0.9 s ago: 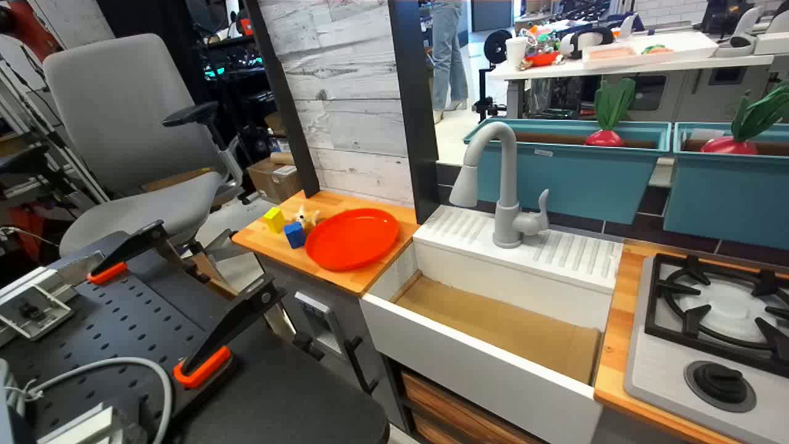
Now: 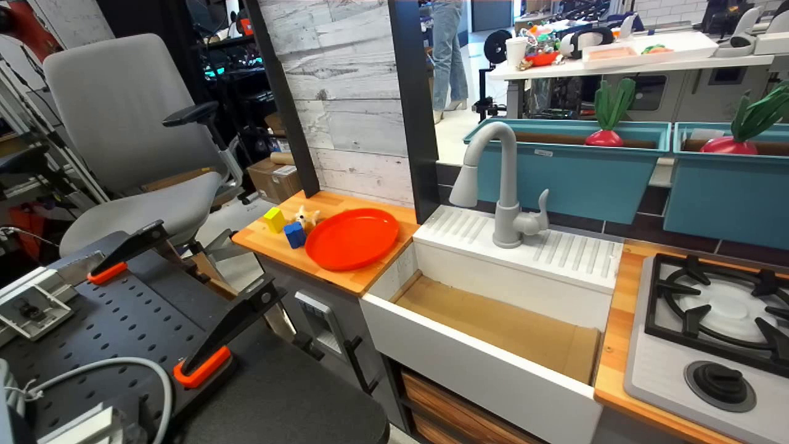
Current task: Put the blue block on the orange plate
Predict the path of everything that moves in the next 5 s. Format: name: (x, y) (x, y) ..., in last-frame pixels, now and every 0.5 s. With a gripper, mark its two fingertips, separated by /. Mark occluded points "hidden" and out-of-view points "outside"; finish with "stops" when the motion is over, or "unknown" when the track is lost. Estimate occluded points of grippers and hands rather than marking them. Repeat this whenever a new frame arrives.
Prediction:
blue block: (295, 234) (295, 234) (295, 234) (295, 234) (295, 234) (295, 234) hidden hidden (301, 228) (303, 205) (314, 206)
orange plate: (353, 239) (353, 239) (353, 239) (353, 239) (353, 239) (345, 237) (309, 225) (308, 220) (323, 231) (334, 246) (338, 250)
gripper: outside outside/(158, 23) (269, 152)/(225, 157) (282, 202)/(244, 196) (296, 224)/(263, 216) (306, 239)/(276, 229) (305, 243)/(286, 236) (304, 241)/(291, 237) (307, 239)/(295, 235) (308, 214)/(294, 211) (322, 207)/(309, 205)

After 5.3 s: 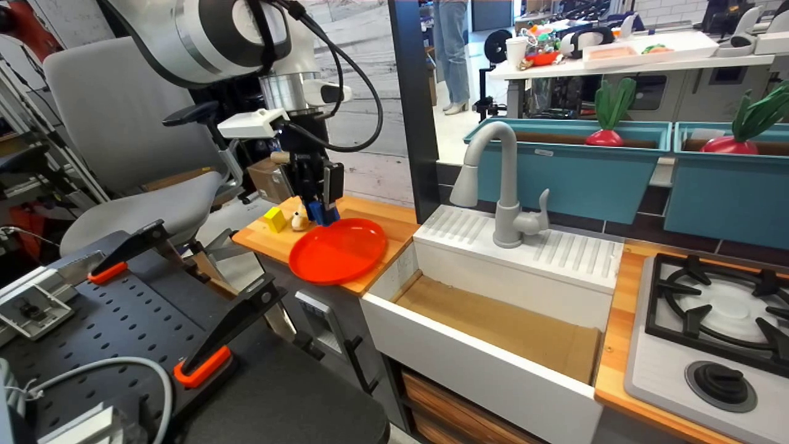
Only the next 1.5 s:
blue block: (323, 213) (338, 240) (342, 254) (343, 255)
gripper: (330, 223)/(316, 220) (344, 254)/(330, 249) (348, 267)/(333, 262) (350, 256)/(319, 247)

